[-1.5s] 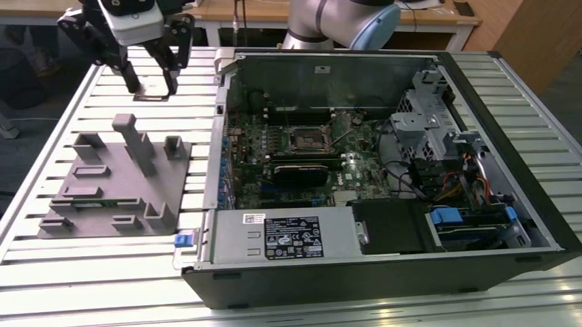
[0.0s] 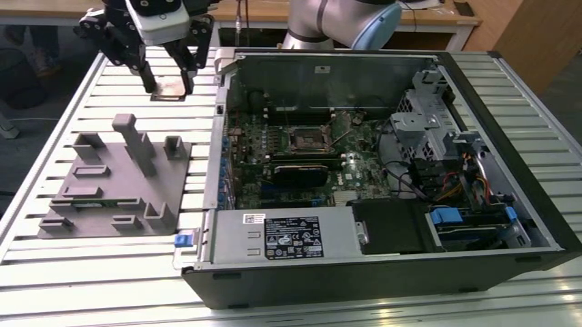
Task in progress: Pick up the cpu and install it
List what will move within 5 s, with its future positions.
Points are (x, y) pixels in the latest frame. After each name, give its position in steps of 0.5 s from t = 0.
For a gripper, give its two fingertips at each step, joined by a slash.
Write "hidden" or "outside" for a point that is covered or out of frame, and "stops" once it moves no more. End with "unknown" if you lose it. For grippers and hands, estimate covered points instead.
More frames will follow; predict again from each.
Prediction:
silver square CPU chip: (168, 88) (173, 88) (179, 88) (184, 88) (188, 88) (190, 88) (194, 88) (199, 88) (204, 87) (209, 86) (214, 85)
gripper: (192, 102)/(160, 102) (197, 102)/(165, 102) (201, 102)/(169, 101) (205, 102)/(174, 101) (209, 102)/(177, 101) (211, 102)/(179, 101) (214, 102)/(182, 101) (219, 102)/(188, 101) (223, 102)/(192, 101) (228, 101)/(197, 100) (233, 99)/(202, 98)

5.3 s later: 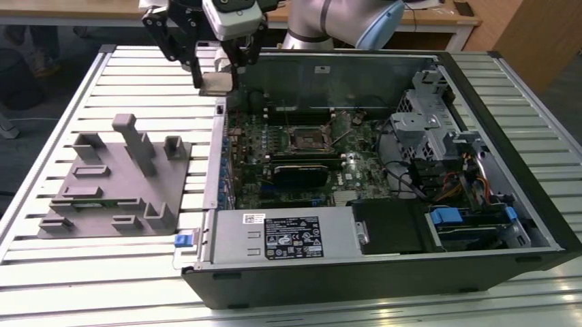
silver square CPU chip: (216, 84) (220, 82) (225, 81) (230, 79) (235, 78) (240, 76) (246, 74) (260, 73) (275, 72) (287, 72) (298, 71)
gripper: (235, 98)/(204, 97) (238, 96)/(207, 95) (242, 94)/(212, 93) (246, 93)/(216, 92) (251, 92)/(220, 91) (255, 89)/(225, 88) (262, 87)/(233, 86) (272, 85)/(243, 85) (290, 84)/(261, 84) (301, 83)/(273, 82) (312, 82)/(283, 81)

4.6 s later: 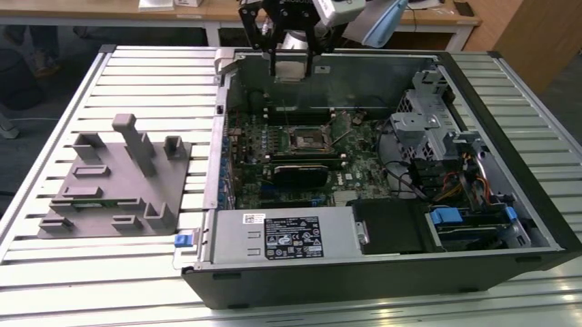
silver square CPU chip: (289, 72) (300, 71) (311, 71) (322, 70) (331, 70) stops
gripper: (304, 83)/(275, 82) (314, 82)/(286, 81) (326, 81)/(298, 81) (338, 81)/(310, 80) (343, 81)/(315, 80) stops

